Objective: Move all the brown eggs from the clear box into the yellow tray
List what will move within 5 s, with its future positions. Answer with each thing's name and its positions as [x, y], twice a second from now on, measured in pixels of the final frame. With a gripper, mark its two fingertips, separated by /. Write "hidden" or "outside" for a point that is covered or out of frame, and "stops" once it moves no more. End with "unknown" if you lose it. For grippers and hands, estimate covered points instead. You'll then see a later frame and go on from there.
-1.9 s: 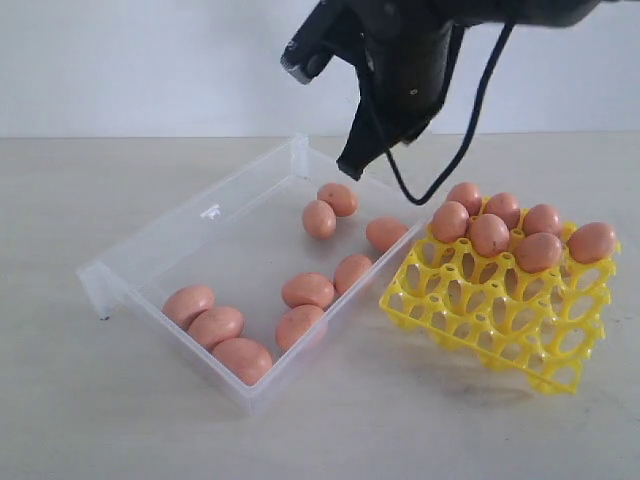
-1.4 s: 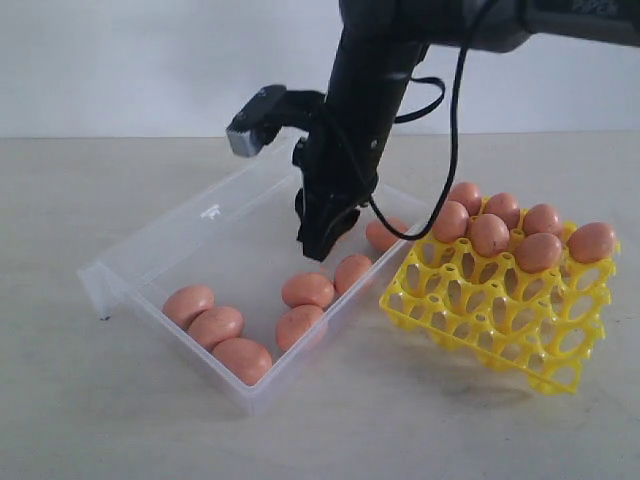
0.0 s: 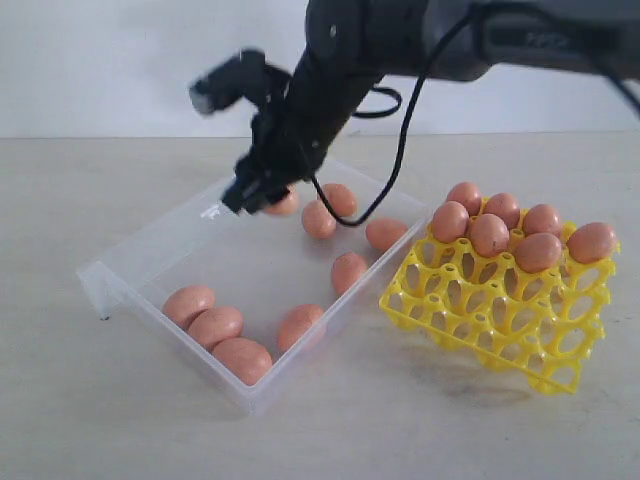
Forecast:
brown egg: [277, 199] [446, 150] [620, 187] [590, 224] [589, 236] [589, 248] [585, 255] [581, 261] [581, 264] stops
robot's right gripper: [246, 200]/[271, 176] [456, 116]/[501, 119] [621, 116]/outside [577, 228]/[600, 232] [560, 248]/[583, 240] [567, 238]/[593, 231] [563, 245]/[588, 240] [562, 242]/[592, 238] [559, 190]/[578, 193] [341, 182]/[341, 182] [398, 166]/[398, 166]

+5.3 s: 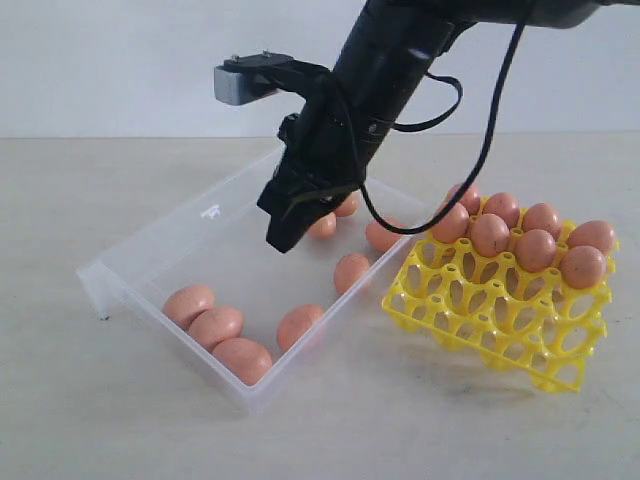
brown egg: [242, 360] [242, 360] [243, 360] [247, 358] [248, 321] [291, 237] [390, 160] [417, 180] [432, 230] [434, 242] [433, 242]
robot's right gripper: [279, 243]/[279, 243] [243, 323]/[262, 296] [241, 353]/[261, 320] [231, 378]/[249, 342] [231, 372]/[246, 343] [207, 211]/[237, 186] [394, 143]/[436, 150] [397, 139]/[414, 148] [421, 233]/[441, 223] [419, 240]/[440, 230] [416, 240]/[438, 232]

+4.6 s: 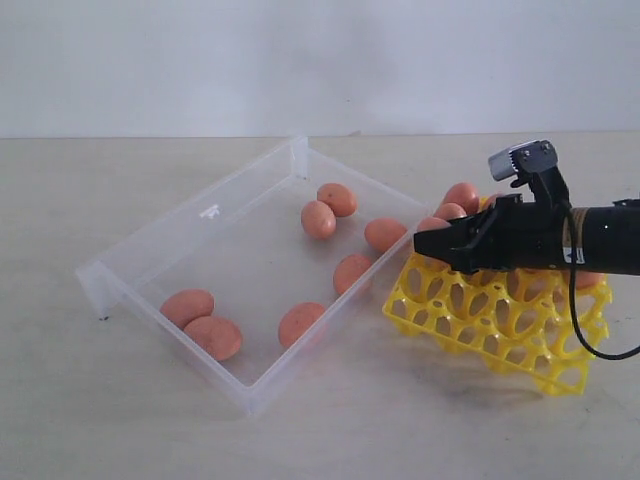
brown egg: [213, 337] [213, 337] [213, 337] [213, 337] [213, 337] [213, 337] [213, 337] [213, 337] [208, 336] [200, 335] hidden
brown egg: [187, 309] [187, 309] [187, 309] [187, 309] [187, 309] [187, 309] [187, 309] [187, 309] [177, 307] [161, 303] [177, 310]
robot's right gripper: [417, 241]/[438, 231] [416, 240]/[438, 232] [412, 239]/[439, 229] [404, 215]/[432, 207] [412, 141]/[434, 130] [319, 146]/[319, 146] [257, 266]/[257, 266] [202, 311]/[202, 286] [197, 330]/[201, 284] [195, 359]/[205, 318] [162, 264]/[187, 234]

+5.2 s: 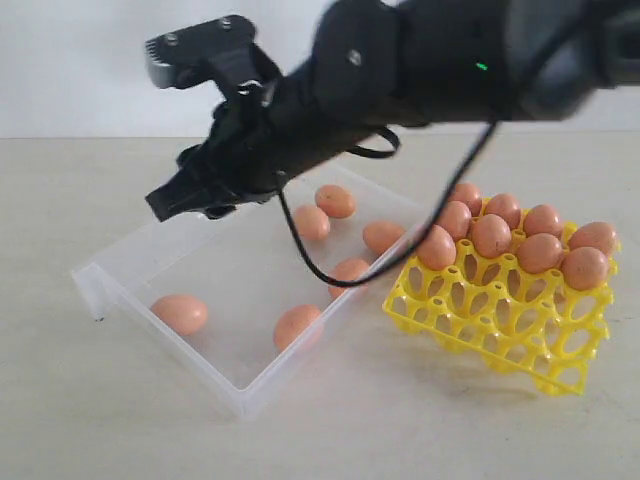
brown egg: hidden [474, 158] [474, 207] [490, 224] [482, 232] [477, 244] [474, 251] [475, 253] [481, 263] stops
brown egg: [179, 314] [179, 313] [186, 313] [231, 332] [258, 355] [252, 363] [249, 368] stops
robot's right gripper: [183, 197]/[222, 177] [447, 153]/[480, 162] [454, 201]/[467, 205] [471, 226]/[491, 223] [464, 236]/[487, 228] [458, 235]/[481, 226] [455, 256]/[478, 248] [448, 245]/[479, 238] [430, 178]/[453, 179] [223, 126]/[223, 126] [361, 205]/[361, 205]

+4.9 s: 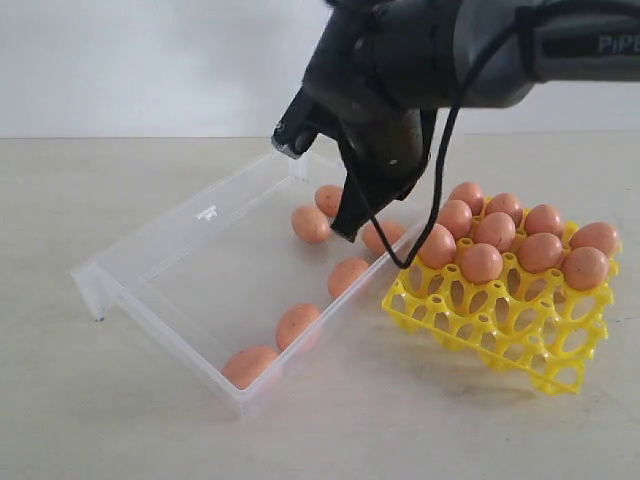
brown egg: [310, 224] [310, 224] [315, 225] [319, 226] [322, 227] hidden hidden hidden [515, 254] [529, 245] [525, 257]
robot's right gripper: [396, 186]/[396, 186] [303, 176]/[303, 176] [293, 214]/[322, 189] [299, 236]/[320, 218] [293, 198]/[320, 184] [370, 148]/[408, 146] [612, 90]/[638, 119] [534, 193]/[547, 202] [490, 261]/[512, 251] [503, 245]/[529, 238] [498, 259]/[523, 253]

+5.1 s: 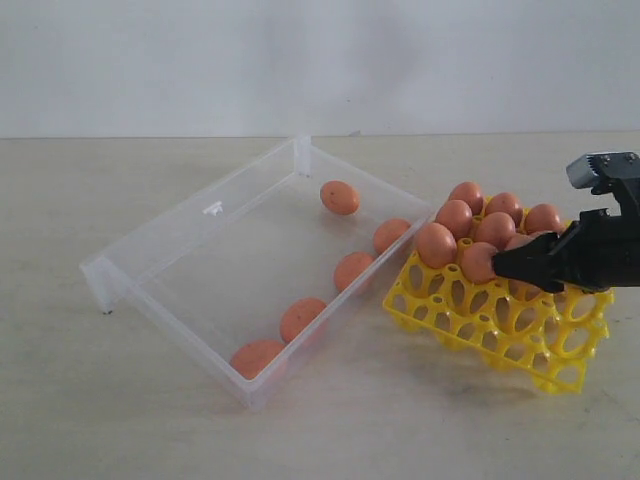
brown egg: [259, 361] [259, 361] [259, 361] [259, 361] [259, 361] [259, 361] [259, 361] [267, 365] [271, 360] [240, 219] [479, 218]
brown egg: [523, 260] [528, 276] stops
brown egg: [304, 321] [304, 321] [304, 321] [304, 321] [304, 321] [304, 321] [304, 321] [311, 322] [319, 325] stops
robot's right gripper: [496, 262]/[523, 256] [479, 235]/[512, 232] [388, 122]/[392, 122] [201, 119]/[202, 118] [264, 170]/[265, 170] [216, 241]/[216, 241] [250, 335]/[250, 333] [257, 378]/[246, 332] [263, 389]/[260, 356] [214, 250]/[231, 218] [354, 130]/[395, 141]

